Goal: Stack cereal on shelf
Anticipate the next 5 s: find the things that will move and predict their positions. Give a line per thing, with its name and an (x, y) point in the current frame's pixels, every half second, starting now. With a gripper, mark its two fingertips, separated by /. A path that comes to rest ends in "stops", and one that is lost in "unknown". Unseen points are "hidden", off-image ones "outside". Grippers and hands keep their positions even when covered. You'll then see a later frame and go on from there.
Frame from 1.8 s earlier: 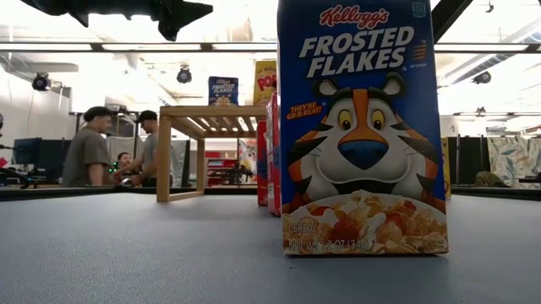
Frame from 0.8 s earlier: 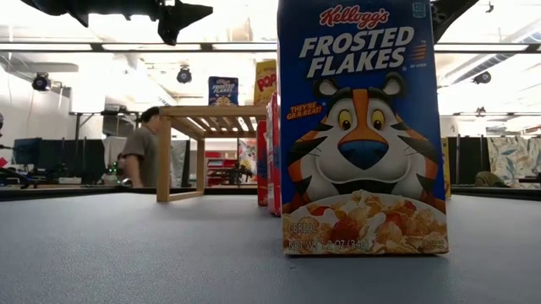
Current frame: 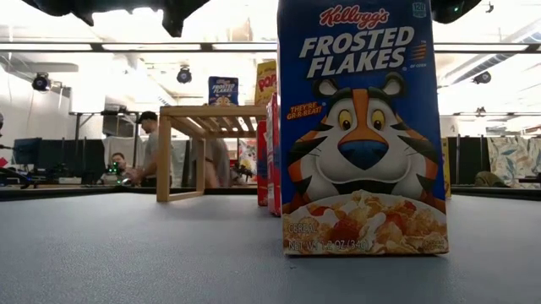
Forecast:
robot's left gripper: outside (218, 3)/outside (219, 4)/outside (220, 7)/outside (220, 7)/outside (221, 8)/outside (231, 26)/(228, 7) (214, 30)/(218, 16) stops
robot's right gripper: (302, 26)/(305, 36) (296, 58)/(302, 67) (295, 80)/(304, 87) (293, 79)/(302, 86) (292, 80)/(300, 87) (289, 75)/(295, 83) (283, 80)/(288, 86) (274, 90)/(280, 96) (266, 100)/(273, 105) (273, 104)/(279, 108) (275, 108)/(282, 111)

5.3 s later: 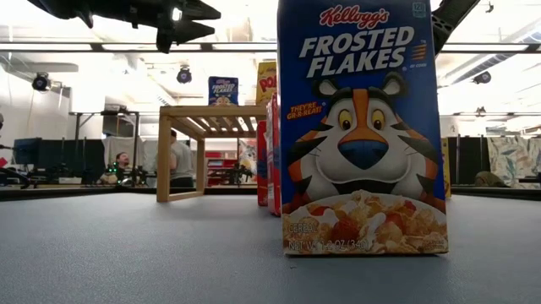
robot's right gripper: (275, 109)/(282, 111) (276, 110)/(284, 112) (276, 109)/(284, 111) (277, 108)/(285, 110) (284, 98)/(291, 100) (316, 63)/(320, 69) (338, 70)/(343, 72) (324, 102)/(330, 103) (324, 113)/(330, 115) (328, 114)/(334, 116) (330, 115)/(337, 116)

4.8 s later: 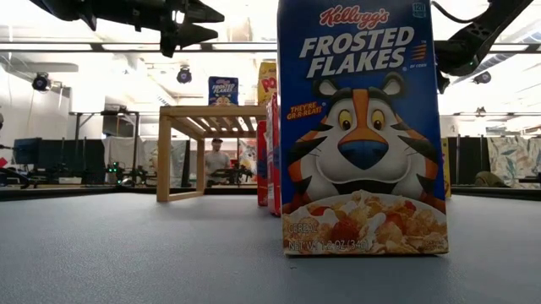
robot's left gripper: (216, 34)/(221, 20) (215, 38)/(219, 24) (212, 54)/(216, 41) (211, 61)/(214, 46) (211, 59)/(213, 44) (211, 58)/(213, 43) (211, 60)/(213, 44) stops
robot's right gripper: (330, 115)/(336, 116) (327, 92)/(332, 95) (343, 72)/(339, 82) (330, 98)/(325, 105) (333, 108)/(332, 110) (335, 101)/(333, 104) (338, 73)/(334, 78) (328, 126)/(323, 129) (309, 153)/(305, 153) (305, 153)/(306, 152) (299, 144)/(302, 147)

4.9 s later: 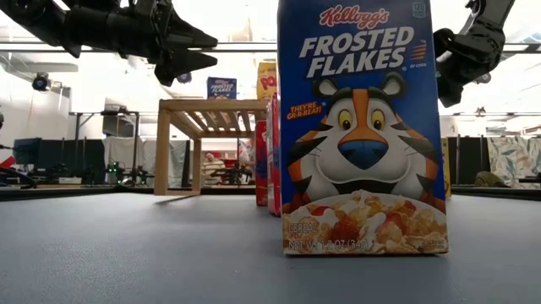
robot's left gripper: (215, 60)/(215, 44) (215, 65)/(214, 50) (234, 87)/(233, 78) (262, 113)/(264, 111) (257, 115)/(259, 114) (256, 116)/(259, 114) (256, 116)/(259, 114) (257, 121)/(260, 120) (259, 127)/(262, 126) (258, 131)/(262, 132) (257, 128)/(260, 130)
robot's right gripper: (299, 144)/(302, 147) (301, 145)/(303, 149) (304, 147)/(305, 148) (307, 153)/(308, 152) (307, 153)/(309, 154) stops

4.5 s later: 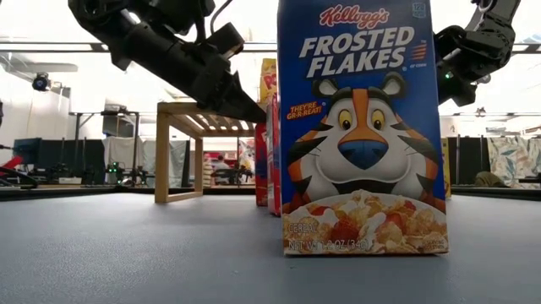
red Froot Loops box: (308, 155) (308, 155) (308, 155) (308, 155) (308, 155) (308, 155) (308, 155) (308, 155) (308, 155) (301, 154) (291, 153)
robot's left gripper: (258, 131)/(262, 132) (257, 128)/(260, 130) (259, 125)/(262, 126) (260, 123)/(263, 124) stops
robot's right gripper: (311, 160)/(312, 160) (308, 156)/(310, 157) (309, 155)/(311, 157) (311, 153)/(312, 156) (309, 140)/(311, 140) (301, 127)/(304, 124) (291, 112)/(295, 110) (290, 119)/(296, 115) (290, 125)/(294, 122) (285, 136)/(290, 132) (276, 146)/(281, 138)

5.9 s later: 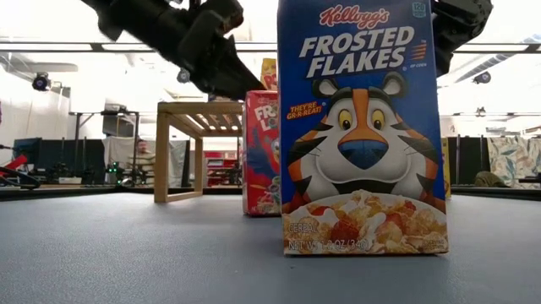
robot's left gripper: (262, 100)/(264, 95) (269, 50)/(271, 41) outside outside outside outside stops
robot's right gripper: (279, 135)/(281, 132) (289, 90)/(291, 91) (312, 32)/(313, 36) (325, 25)/(326, 28) (333, 52)/(332, 56) (328, 76)/(327, 80) stops

